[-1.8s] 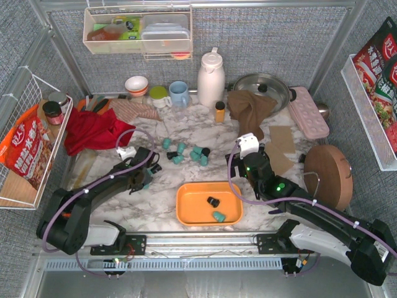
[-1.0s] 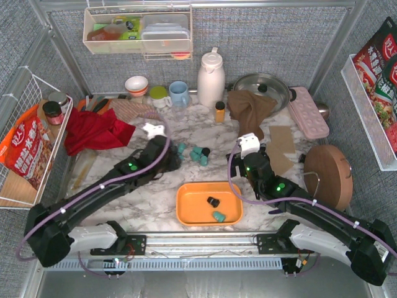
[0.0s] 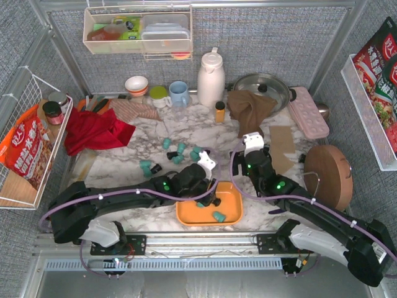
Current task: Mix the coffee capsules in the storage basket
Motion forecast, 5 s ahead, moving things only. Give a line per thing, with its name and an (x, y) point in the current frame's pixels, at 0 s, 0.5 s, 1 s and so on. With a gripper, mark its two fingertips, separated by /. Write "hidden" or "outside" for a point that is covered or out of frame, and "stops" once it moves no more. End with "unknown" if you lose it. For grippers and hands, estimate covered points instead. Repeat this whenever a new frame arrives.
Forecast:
teal coffee capsule: (201, 204) (191, 200) stops
teal coffee capsule: hidden (203, 160) hidden hidden hidden hidden hidden (207, 190) hidden (197, 207) (197, 207)
robot's left gripper: (203, 189)/(216, 197) (163, 164)/(185, 168) (122, 159)/(147, 158) (128, 165)/(152, 169) (130, 165)/(153, 169) (131, 165)/(154, 170) (131, 165)/(155, 170) (131, 165)/(155, 169) (134, 165)/(157, 170) (136, 165)/(160, 171) (137, 164)/(161, 170)
robot's right gripper: (234, 159)/(255, 155) (217, 162)/(233, 156) (203, 164)/(215, 159) (198, 159)/(208, 156) (199, 159)/(208, 156) (201, 157)/(206, 155) (206, 152)/(212, 150) (206, 186)/(210, 183) (202, 200)/(208, 194) (200, 196)/(211, 185) (206, 171)/(221, 161)

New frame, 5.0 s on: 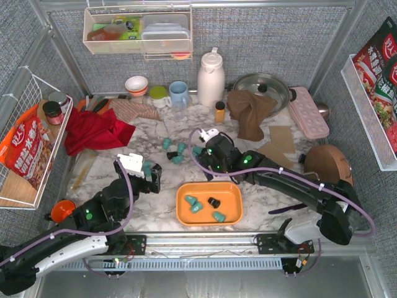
robot's left gripper: (138, 164)/(161, 170) (152, 164)/(175, 167) (156, 161)/(178, 162) (156, 163)/(178, 163) (158, 163)/(179, 162) (159, 164)/(180, 164) (160, 165)/(181, 164) (159, 164)/(180, 163) (162, 161)/(182, 158) (168, 159)/(187, 154) (171, 161)/(189, 156)
robot's right gripper: (206, 170)/(222, 160) (206, 158)/(223, 151) (205, 155)/(221, 148) (206, 152)/(221, 146) (202, 152)/(214, 148) (203, 154)/(212, 150) (202, 153)/(209, 150) (208, 149)/(215, 146) (218, 179)/(224, 174) (220, 198)/(231, 189) (222, 180)/(238, 170)

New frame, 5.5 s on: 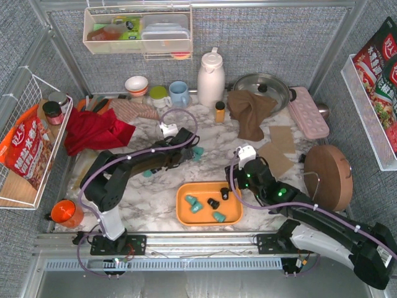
robot's left gripper: (171, 161)/(188, 155) (171, 163)/(187, 157) (170, 163)/(185, 157) (171, 163)/(182, 158) (172, 161)/(182, 157) (187, 159)/(198, 158) (205, 186)/(215, 190) (204, 191)/(217, 196) (196, 178)/(215, 184) (158, 174)/(180, 170) (129, 187)/(147, 174)
robot's right gripper: (226, 176)/(243, 168) (227, 173)/(245, 165) (227, 172)/(247, 164) (229, 170)/(250, 163) (229, 171)/(250, 164) (233, 169)/(254, 163) (241, 166)/(263, 165) stops

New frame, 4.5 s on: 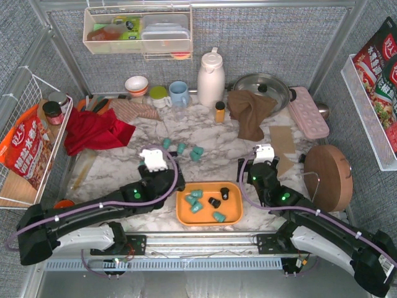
robot's left gripper: (159, 174)/(180, 170) (129, 187)/(147, 174) (132, 180)/(149, 170) (130, 170)/(147, 162) (136, 168)/(153, 162) (137, 169)/(151, 164) (140, 164)/(150, 161) (139, 157)/(149, 154) (161, 146)/(171, 146) (193, 168)/(202, 172) (206, 187)/(214, 192)

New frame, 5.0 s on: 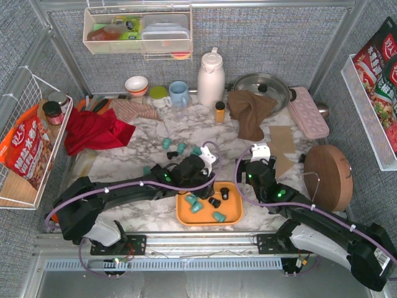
robot's left gripper: (206, 187)/(214, 193) (200, 186)/(215, 197) (165, 165)/(187, 170) (133, 166)/(157, 167) (126, 169)/(150, 168) (127, 169)/(150, 168) (126, 169)/(150, 168) stops
robot's right gripper: (239, 168)/(261, 166) (237, 166)/(260, 163) (221, 168)/(239, 161) (198, 155)/(210, 149) (193, 147)/(201, 142) (194, 149)/(200, 145) (194, 151)/(199, 148) (198, 148)/(202, 145) (203, 151)/(208, 147) (206, 181)/(211, 177) (204, 185)/(210, 179)

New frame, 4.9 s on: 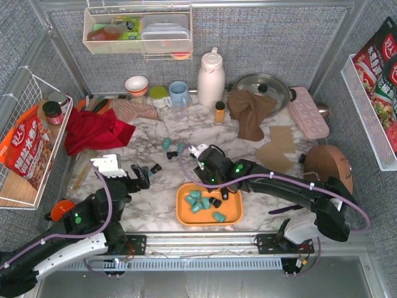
teal coffee capsule: hidden hidden hidden (196, 156) (197, 156) (198, 156) hidden hidden hidden (229, 203) (228, 202)
robot's left gripper: (124, 169)/(147, 167) (123, 169)/(147, 167) (122, 169)/(145, 166) (122, 170)/(145, 166) (122, 170)/(145, 166) (121, 170)/(144, 166) (121, 170)/(144, 166) (120, 169)/(143, 166) (120, 170)/(144, 166) (125, 171)/(148, 168) (132, 177)/(153, 171)
robot's right gripper: (204, 184)/(210, 179) (200, 183)/(208, 176) (191, 161)/(202, 154) (189, 155)/(198, 149) (191, 157)/(197, 153) (193, 153)/(198, 150) (198, 156)/(203, 153) (213, 187)/(217, 182) (224, 195)/(232, 189) (220, 186)/(230, 179) (217, 168)/(229, 162)

